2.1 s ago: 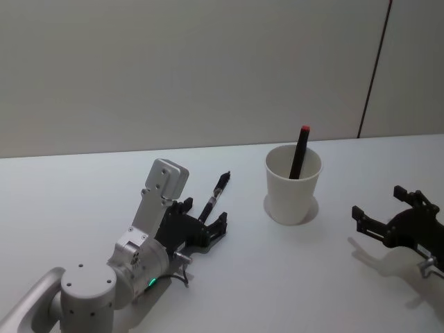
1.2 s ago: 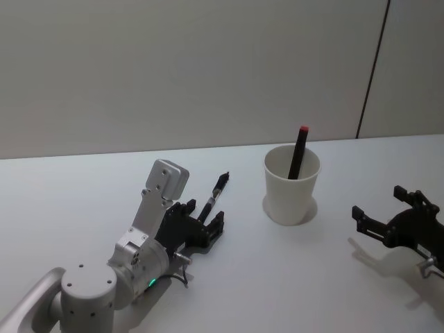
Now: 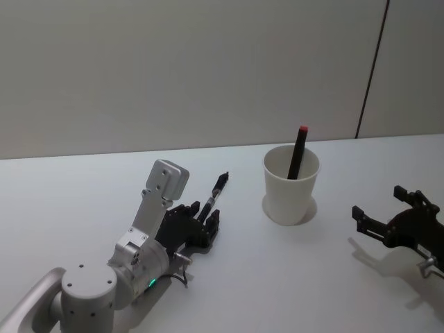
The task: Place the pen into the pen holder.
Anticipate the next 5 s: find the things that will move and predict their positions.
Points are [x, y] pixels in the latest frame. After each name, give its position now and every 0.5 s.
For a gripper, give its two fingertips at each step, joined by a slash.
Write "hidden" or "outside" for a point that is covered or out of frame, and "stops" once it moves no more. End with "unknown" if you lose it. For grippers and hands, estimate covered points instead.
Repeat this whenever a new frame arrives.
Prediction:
black ballpoint pen: [212, 200] [213, 200] [213, 200] [214, 200] [213, 198] [207, 192] [197, 155] [200, 108] [215, 62] [225, 37] [229, 28]
robot's left gripper: [197, 211]/[213, 218] [198, 212]/[211, 218] [200, 213]/[209, 217] [201, 214]/[207, 216] [201, 214]/[207, 216] [194, 206]/[200, 208] [184, 170]/[190, 173] [183, 125]/[190, 128] [199, 80]/[206, 84] [208, 59]/[216, 63] [211, 52]/[219, 56]
robot's right gripper: [354, 211]/[394, 190] [354, 211]/[394, 190] [354, 211]/[394, 190] [354, 211]/[394, 190] [354, 211]/[394, 190] [354, 211]/[394, 190] [354, 211]/[394, 190] [354, 210]/[393, 189] [346, 201]/[382, 179] [344, 183]/[373, 157] [345, 157]/[367, 132]

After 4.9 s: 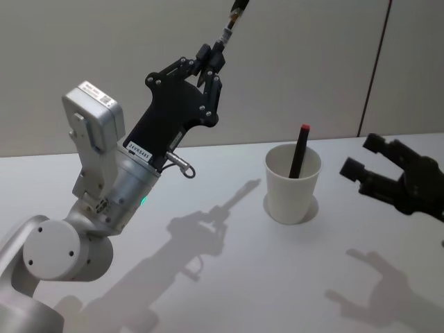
robot's right gripper: [345, 166]/[368, 139] [345, 101]/[367, 89] [330, 27]/[345, 36] [270, 1]/[281, 24] outside/[236, 19] outside/[228, 11] outside/[234, 11] outside/[233, 12] outside/[230, 7] outside/[229, 2] outside/[229, 1]

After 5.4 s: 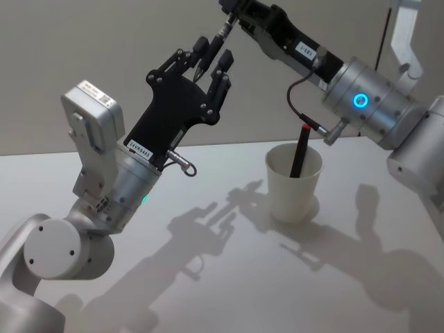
black ballpoint pen: [229, 25] [235, 12] [267, 3] [310, 37] [333, 65] [328, 83] [322, 100] [312, 112] [306, 149] [306, 171] [306, 171]
robot's left gripper: [208, 45]/[227, 56] [197, 37]/[240, 62] [191, 35]/[245, 65] stops
robot's right gripper: outside/[229, 1] outside outside [304, 7]/[310, 7] [334, 64]/[341, 61] [327, 93]/[333, 90] [313, 86]/[320, 82] [302, 99]/[309, 96] [287, 100]/[298, 94] [275, 103]/[302, 89] [285, 75]/[328, 54]

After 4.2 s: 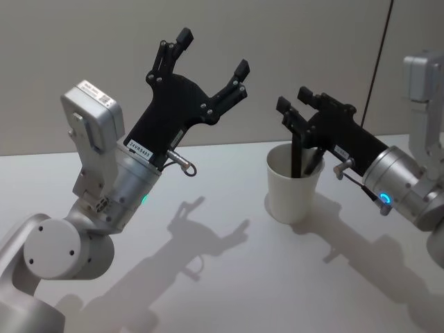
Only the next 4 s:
robot's left gripper: [191, 35]/[245, 65] [191, 35]/[245, 65] [191, 35]/[245, 65] [193, 43]/[245, 72] [193, 81]/[241, 106] [186, 113]/[231, 136] [184, 117]/[229, 140] stops
robot's right gripper: [282, 101]/[299, 92] [273, 100]/[309, 81] [304, 49]/[352, 27] [314, 54]/[363, 33] [329, 111]/[377, 94] [341, 152]/[388, 138] stops

